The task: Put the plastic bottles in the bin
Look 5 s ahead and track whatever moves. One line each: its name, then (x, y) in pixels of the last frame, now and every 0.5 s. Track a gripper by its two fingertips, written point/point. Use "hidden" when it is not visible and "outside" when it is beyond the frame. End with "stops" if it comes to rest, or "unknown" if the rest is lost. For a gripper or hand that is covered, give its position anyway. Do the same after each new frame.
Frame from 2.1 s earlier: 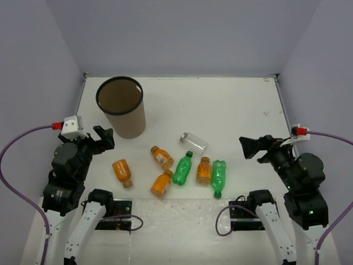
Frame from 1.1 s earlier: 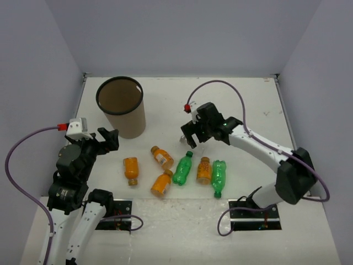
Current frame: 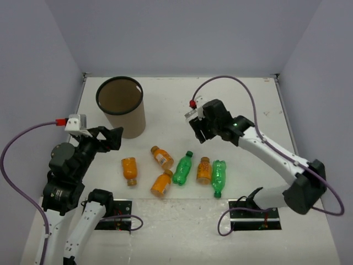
clear bottle with silver cap: (200, 121) (187, 140) (186, 138) (173, 125) (130, 94) (122, 105) (120, 111) hidden hidden (120, 111) (120, 111)
green bottle: (218, 178) (218, 178) (218, 178) (218, 178) (218, 178) (218, 178) (218, 178) (219, 176) (214, 165) (204, 148) (192, 136)
robot's left gripper: (101, 127)/(122, 127) (162, 121)/(167, 139) (195, 135)/(196, 150) (179, 110)/(190, 121) (106, 77)/(123, 70) (106, 89)/(127, 81) (109, 107)/(131, 104) (119, 114)/(140, 113) (163, 128)/(179, 137) (203, 145)/(206, 164) (208, 145)/(211, 155)
robot's right gripper: (198, 135)/(209, 127) (188, 156)/(189, 140) (188, 161)/(187, 145) (188, 142)/(198, 126) (211, 131)/(231, 131) (209, 155)/(227, 155) (212, 164)/(228, 166) (214, 169)/(225, 171) (214, 146)/(224, 148) (200, 146)/(203, 140) (199, 146)/(204, 134)

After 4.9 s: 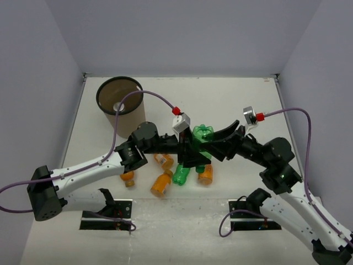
green bottle: (202, 146) (139, 87) hidden hidden hidden hidden hidden hidden hidden hidden hidden
orange bottle: (205, 172) (207, 172) (207, 172) (208, 172) (210, 166) (210, 162) (207, 168) (205, 156) (135, 88) (116, 109) (116, 109)
robot's left gripper: (209, 150)/(211, 160) (134, 90)/(146, 87) (106, 92)/(127, 85) (103, 97)/(126, 91) (143, 112)/(162, 115) (205, 141)/(205, 162) (214, 146)/(214, 163) (212, 141)/(215, 148) (110, 66)/(120, 62) (101, 82)/(123, 76) (101, 103)/(124, 97)
robot's right gripper: (199, 144)/(202, 137) (225, 127)/(241, 131) (205, 153)/(224, 156) (199, 173)/(216, 173) (200, 167)/(210, 166) (203, 178)/(204, 165) (201, 179)/(202, 166) (203, 173)/(210, 154) (202, 154)/(219, 150) (186, 164)/(204, 166) (176, 169)/(194, 170)

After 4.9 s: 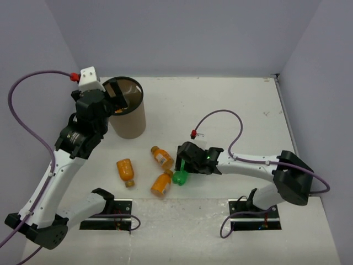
green bottle: (183, 169) (193, 169) (202, 162) (200, 166) (198, 155) hidden (120, 111) hidden (120, 111) stops
orange bottle: (162, 157) (162, 157) (162, 157) (162, 157) (162, 157) (162, 157) (162, 157) (162, 157) (175, 141) (195, 145) (197, 151)
robot's left gripper: (98, 98)/(122, 92) (116, 112)/(138, 110) (197, 142)/(202, 159) (212, 152)/(212, 158) (188, 106)/(193, 109) (111, 57)/(119, 54) (104, 71)/(128, 65) (101, 104)/(124, 100) (124, 117)/(144, 119) (187, 139)/(189, 154) (199, 138)/(200, 148)
robot's right gripper: (177, 166)/(196, 168) (188, 174)/(198, 175) (198, 172)/(202, 163) (197, 180)/(199, 169) (200, 166)/(213, 155) (194, 165)/(210, 158) (173, 170)/(188, 160) (162, 166)/(173, 156) (169, 156)/(179, 149) (189, 157)/(196, 148) (192, 164)/(196, 153)

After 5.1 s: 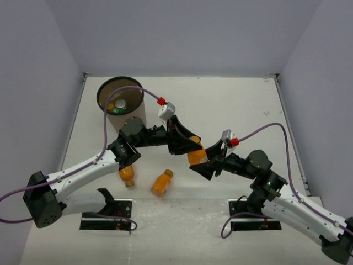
orange bottle: (197, 152) (191, 125) (127, 102) (129, 104) (130, 103) (130, 103) (130, 103) (130, 103) (130, 103) hidden (130, 103)
orange bottle: (162, 183) (162, 183) (162, 183) (162, 183) (161, 183) (166, 183) (178, 173) (208, 152) (203, 156) (166, 100) (118, 86)
robot's left gripper: (201, 141)/(202, 146) (189, 109)/(196, 113) (106, 72)/(127, 65) (107, 88)/(131, 83) (106, 117)/(129, 115) (114, 122)/(136, 121) (132, 123)/(151, 125) (186, 144)/(187, 162) (202, 142)/(203, 147) (176, 96)/(184, 98) (97, 76)/(118, 68)
robot's right gripper: (190, 165)/(195, 154) (195, 154)/(208, 144) (192, 159)/(205, 154) (163, 172)/(183, 172) (153, 184)/(171, 184) (159, 188)/(177, 188) (173, 182)/(186, 179) (198, 164)/(204, 155) (193, 169)/(200, 158) (203, 158)/(219, 154) (209, 159)/(225, 159)

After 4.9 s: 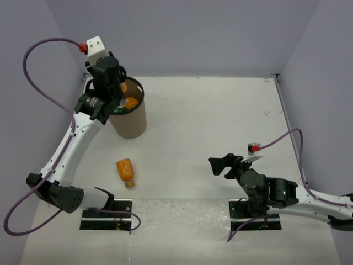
orange bottle: (119, 84) (116, 93) (115, 97) (115, 97) (115, 97) (115, 97) (115, 97) (115, 97) (115, 97) (114, 95) (114, 94)
orange bottle: (126, 172) (126, 172) (126, 172) (126, 171) (163, 159) (185, 158) (187, 156) (161, 106) hidden (129, 93) (129, 92)
robot's left gripper: (103, 70)/(113, 66) (96, 85)/(119, 77) (77, 112)/(100, 108) (84, 117)/(108, 114) (116, 120)/(135, 124) (178, 145)/(178, 162) (193, 146)/(196, 160) (181, 115)/(191, 120) (112, 70)/(126, 66) (109, 81)/(131, 76) (87, 119)/(110, 112)
robot's right gripper: (210, 158)/(226, 159) (176, 169)/(194, 163) (120, 178)/(137, 167) (124, 179)/(134, 174) (162, 171)/(170, 166) (184, 170)/(186, 160) (186, 174)/(187, 163) (188, 160)/(200, 147) (199, 153)/(215, 147) (201, 155)/(218, 149) (232, 128)/(255, 129)

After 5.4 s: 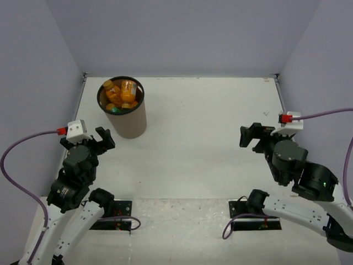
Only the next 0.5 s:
robot's right gripper: (243, 126)/(267, 128) (251, 132)/(275, 138)

